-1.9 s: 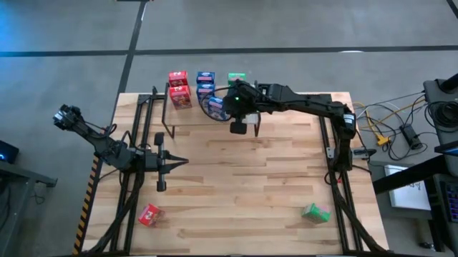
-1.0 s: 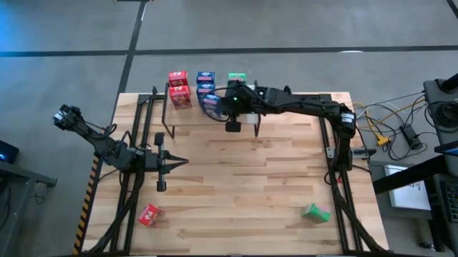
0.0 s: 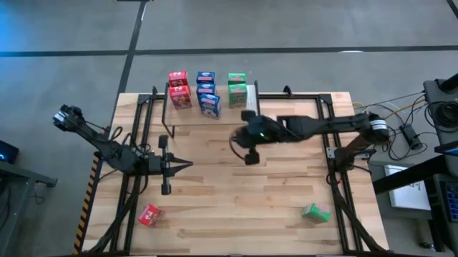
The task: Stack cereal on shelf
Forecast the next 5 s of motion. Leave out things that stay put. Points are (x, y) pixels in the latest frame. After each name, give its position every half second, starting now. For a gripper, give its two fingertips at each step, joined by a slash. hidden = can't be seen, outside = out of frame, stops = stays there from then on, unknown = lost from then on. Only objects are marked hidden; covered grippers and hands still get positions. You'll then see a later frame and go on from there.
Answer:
robot's left gripper: (192, 163)/(192, 163) (205, 156)/(205, 156) (216, 136)/(218, 143) (216, 115)/(218, 127) (217, 101)/(217, 113) (216, 95)/(215, 106) (215, 98)/(215, 109) (215, 98)/(215, 108) (213, 94)/(216, 104) (203, 94)/(205, 101) (196, 93)/(197, 94)
robot's right gripper: (231, 138)/(231, 138) (245, 155)/(245, 155) (257, 154)/(257, 154) (271, 151)/(271, 151) (278, 152)/(278, 152) stops

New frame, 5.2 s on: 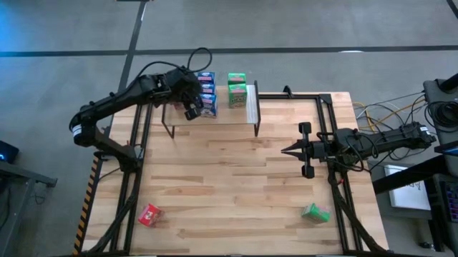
robot's left gripper: (197, 94)/(197, 94) (198, 95)/(198, 95) (196, 97)/(196, 97) (201, 112)/(201, 112) (193, 121)/(193, 121) (192, 117)/(192, 117) (195, 111)/(195, 111) (193, 106)/(193, 106) (196, 105)/(196, 105) stops
robot's right gripper: (281, 151)/(281, 151) (281, 151)/(281, 151) (281, 151)/(281, 151) (277, 140)/(277, 140) (256, 130)/(256, 130) (236, 115)/(236, 115) (225, 104)/(225, 104) (221, 99)/(221, 99) stops

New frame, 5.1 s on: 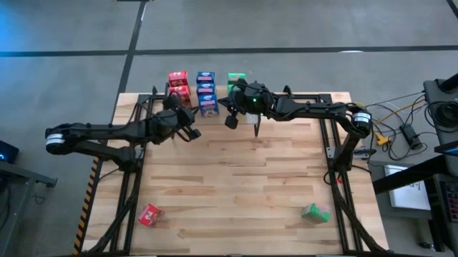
robot's left gripper: (199, 107)/(199, 107) (198, 107)/(198, 107) (197, 108)/(197, 108) (196, 109)/(196, 109) (201, 123)/(201, 123) (202, 129)/(202, 129) stops
robot's right gripper: (217, 101)/(217, 101) (217, 103)/(217, 103) (218, 104)/(218, 104) (221, 105)/(221, 105) (227, 103)/(227, 103) (238, 90)/(238, 90) (233, 87)/(233, 84) (236, 97)/(235, 84) (235, 100)/(233, 87) (236, 99)/(236, 89) (238, 95)/(240, 85)

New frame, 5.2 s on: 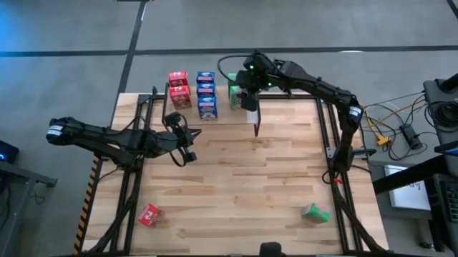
robot's left gripper: (201, 130)/(201, 130) (201, 130)/(201, 130) (201, 130)/(201, 130) (201, 130)/(201, 130) (201, 130)/(201, 130) (201, 130)/(201, 130) (203, 151)/(203, 151) (199, 172)/(199, 172) (179, 198)/(179, 198) (151, 209)/(157, 214) (143, 213)/(152, 219)
robot's right gripper: (238, 95)/(240, 85) (237, 94)/(239, 84) (236, 93)/(238, 83) (235, 94)/(238, 84) (235, 95)/(238, 83) (236, 96)/(239, 82) (242, 129)/(242, 115) (250, 165)/(246, 150) (256, 169)/(253, 155) (260, 167)/(257, 152) (260, 167)/(256, 152)

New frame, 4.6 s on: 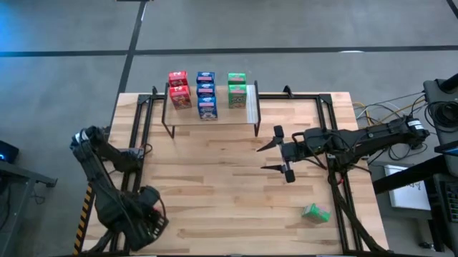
red cereal box: (150, 216) (150, 216) (151, 215) (152, 215) (154, 215) (161, 213) (175, 201) hidden (192, 125) (187, 117) (184, 112)
robot's left gripper: (148, 211)/(156, 217) (143, 211)/(152, 218) (143, 211)/(152, 217) (145, 211)/(153, 217) (146, 212)/(153, 217) (155, 214)/(159, 220) (175, 188)/(177, 196) (191, 160)/(191, 168) (189, 128)/(189, 136) (179, 109)/(179, 117) (177, 104)/(178, 111)

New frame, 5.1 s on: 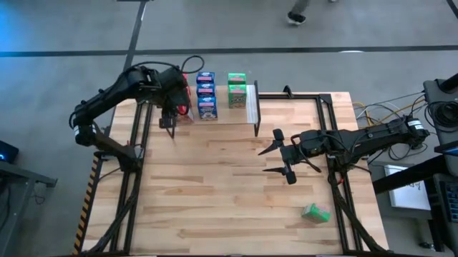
robot's left gripper: (178, 104)/(178, 111) (179, 103)/(179, 110) (180, 103)/(180, 110) (180, 103)/(181, 111) (180, 100)/(180, 110) (179, 99)/(180, 110) (180, 96)/(181, 108) (185, 109)/(188, 121) (197, 144)/(198, 157) (199, 153)/(199, 165) (192, 139)/(195, 151)
robot's right gripper: (262, 170)/(258, 156) (262, 170)/(258, 156) (262, 170)/(258, 156) (262, 170)/(258, 156) (262, 170)/(258, 156) (262, 170)/(258, 156) (262, 170)/(258, 156) (261, 169)/(258, 155) (260, 163)/(259, 150) (264, 168)/(267, 159) (284, 184)/(290, 174)

